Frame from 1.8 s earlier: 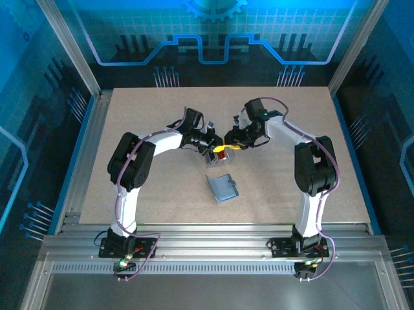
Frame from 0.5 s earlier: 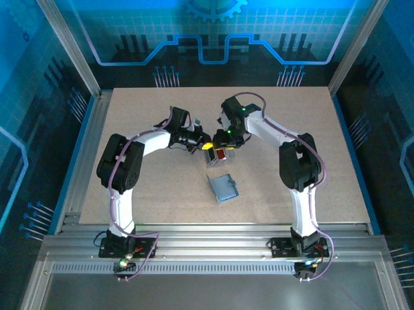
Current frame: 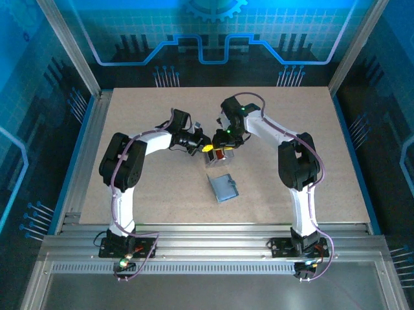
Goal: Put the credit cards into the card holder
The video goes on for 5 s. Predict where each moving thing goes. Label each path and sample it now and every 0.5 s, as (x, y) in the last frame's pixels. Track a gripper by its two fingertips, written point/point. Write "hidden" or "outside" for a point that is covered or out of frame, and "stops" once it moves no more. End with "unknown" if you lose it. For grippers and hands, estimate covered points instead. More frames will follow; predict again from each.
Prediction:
robot's right gripper: (216, 149)/(224, 149) (216, 147)/(222, 147) (215, 147)/(224, 147) (215, 148)/(224, 147) (218, 148)/(224, 147) (218, 147)/(223, 147) (217, 146)/(220, 146) (219, 146)/(219, 146) (219, 145)/(225, 145) (219, 145)/(226, 144) (224, 146)/(225, 146)

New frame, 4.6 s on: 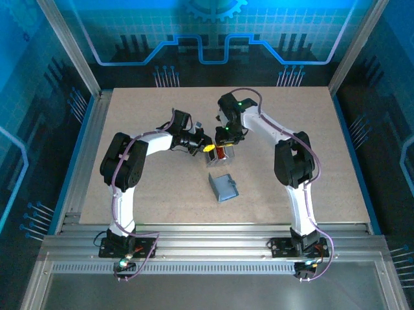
silver credit card: (226, 152) (228, 151) (229, 151) (230, 150) (234, 150) (235, 150) (236, 150) (237, 149) (238, 148) (239, 147) (239, 145)
robot's left gripper: (214, 147)/(214, 147) (214, 147)/(214, 147) (212, 144)/(212, 144) (231, 141)/(231, 141) (231, 145)/(231, 145) (233, 146)/(234, 145) stops
robot's right gripper: (220, 146)/(225, 145) (225, 145)/(226, 145) (233, 144)/(233, 144) (235, 145)/(235, 145) (237, 144)/(238, 144) (238, 144)/(238, 145) (239, 144)/(239, 144) (239, 144)/(240, 144) (239, 142)/(240, 143) (241, 142)/(241, 142) (242, 141)/(242, 141)

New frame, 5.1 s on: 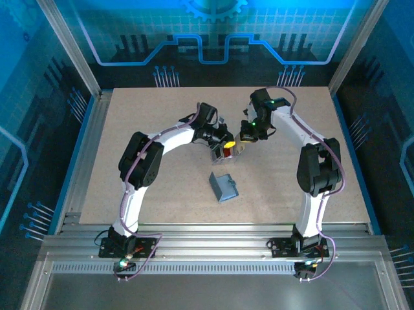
blue card holder wallet: (223, 188) (223, 188) (223, 188) (220, 189) (214, 192) (210, 193) stops
silver credit card: (239, 145) (238, 145) (237, 145) (235, 146) (228, 158) (220, 171) (215, 177) (225, 191) (224, 191) (217, 185) (210, 183)
robot's left gripper: (234, 143)/(234, 143) (232, 141)/(232, 141) (230, 174)/(230, 174) (217, 186)/(217, 186) (208, 193)/(208, 193) (204, 199)/(204, 199) (204, 197)/(204, 197) (202, 190)/(202, 190) stops
robot's right gripper: (242, 141)/(243, 141) (245, 138)/(245, 138) (246, 137)/(246, 137) (245, 134)/(245, 134) (228, 157)/(228, 156) (217, 176)/(217, 176) (215, 176)/(216, 176) (230, 190)/(231, 190) (230, 190)/(230, 189) (223, 184)/(224, 184) (212, 181)/(213, 181)

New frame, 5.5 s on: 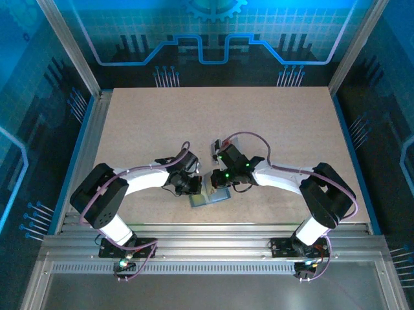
silver credit card: (210, 183) (212, 185) (211, 185) (210, 187) (210, 189) (210, 191) (209, 191) (207, 192) stops
robot's left gripper: (199, 192)/(199, 192) (195, 191)/(195, 191) (193, 193)/(194, 193) (193, 193)/(194, 193) (194, 193)/(194, 193) (194, 193)/(194, 192) (194, 193)/(194, 193) (194, 193)/(194, 193) (194, 193)/(194, 192) (193, 193)/(194, 192) (188, 197)/(189, 197)
robot's right gripper: (213, 182)/(213, 182) (215, 183)/(216, 183) (215, 184)/(216, 184) (214, 184)/(214, 184) (214, 188)/(214, 188) (215, 191)/(215, 191) (214, 190)/(214, 190) (210, 189)/(211, 189) (211, 192)/(211, 192) stops

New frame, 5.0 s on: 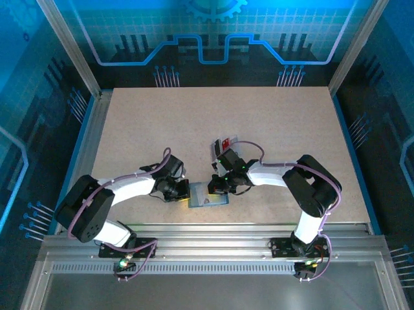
blue card holder wallet: (208, 194) (212, 192) (212, 192) (213, 192) (215, 192) (216, 192) stops
robot's left gripper: (188, 197)/(189, 197) (193, 197)/(193, 197) (193, 197)/(193, 197) (195, 197)/(195, 197) (195, 197)/(195, 197) (196, 197)/(196, 196) stops
robot's right gripper: (209, 193)/(210, 193) (207, 192)/(207, 192) (206, 191)/(208, 192) (211, 188)/(218, 187) (215, 188)/(221, 186) (220, 185)/(227, 182) (222, 183)/(229, 180) (223, 184)/(229, 181) (223, 184)/(224, 183) (226, 181)/(230, 179) (226, 183)/(231, 181)

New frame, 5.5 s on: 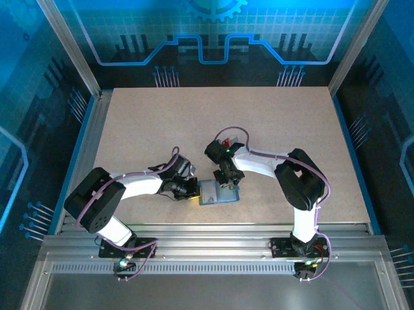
silver credit card: (208, 192) (210, 192) (211, 192) (209, 194) (201, 197) stops
robot's left gripper: (199, 196)/(199, 196) (199, 196)/(199, 196) (202, 196)/(202, 196) (201, 195)/(202, 195) (189, 202)/(194, 200) (179, 199)/(190, 195) (185, 196)/(195, 193) stops
robot's right gripper: (226, 184)/(230, 182) (226, 183)/(226, 183) (214, 183)/(217, 182) (203, 182)/(211, 180) (191, 180)/(199, 179) (199, 161)/(209, 159) (235, 144)/(246, 142) (236, 146)/(241, 146) (236, 146)/(241, 146) (237, 145)/(238, 145) (234, 143)/(235, 143)

